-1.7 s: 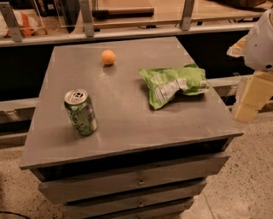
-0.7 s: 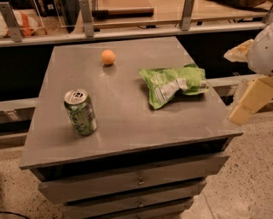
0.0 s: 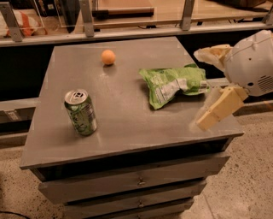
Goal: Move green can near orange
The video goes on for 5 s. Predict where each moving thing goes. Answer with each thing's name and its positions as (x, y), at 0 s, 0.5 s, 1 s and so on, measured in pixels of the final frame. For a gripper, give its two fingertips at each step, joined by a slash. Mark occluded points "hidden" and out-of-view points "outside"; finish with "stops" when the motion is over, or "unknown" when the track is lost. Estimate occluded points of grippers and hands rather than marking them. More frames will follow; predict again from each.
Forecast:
robot gripper: (192, 129)/(195, 54) (176, 129)/(181, 53) (156, 135)/(167, 63) (134, 145)/(151, 77) (108, 156)/(130, 92) (91, 153)/(113, 90) (84, 151)/(106, 89) (81, 147)/(103, 86) (77, 141)/(96, 83) (75, 138)/(91, 88) (75, 127)/(87, 92)

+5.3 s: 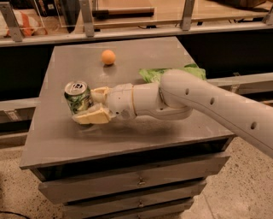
green soda can: (81, 103) (87, 93) (105, 84) (130, 76) (155, 67) (157, 56) (158, 44) (157, 45) (151, 42) (144, 38) (138, 38)
robot gripper: (74, 118)/(84, 94) (81, 108)/(92, 85) (99, 98)/(111, 77) (122, 88)/(137, 68) (145, 79)/(163, 60) (147, 67)/(163, 50) (149, 56)/(164, 39) (147, 55)/(162, 40) (142, 52)/(156, 37) (136, 47)/(149, 33) (130, 47)/(143, 34)

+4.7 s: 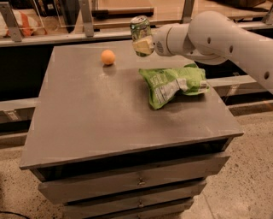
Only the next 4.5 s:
green soda can: (142, 36) (137, 39) (133, 43) (129, 46) (126, 50) stops
robot gripper: (134, 45)/(147, 32) (129, 47)/(141, 35) (125, 50)/(136, 39) (122, 54)/(133, 43) (119, 57)/(130, 46) (118, 57)/(129, 47) (118, 59)/(130, 47) (119, 60)/(131, 46) (121, 60)/(134, 43) (123, 60)/(137, 39)

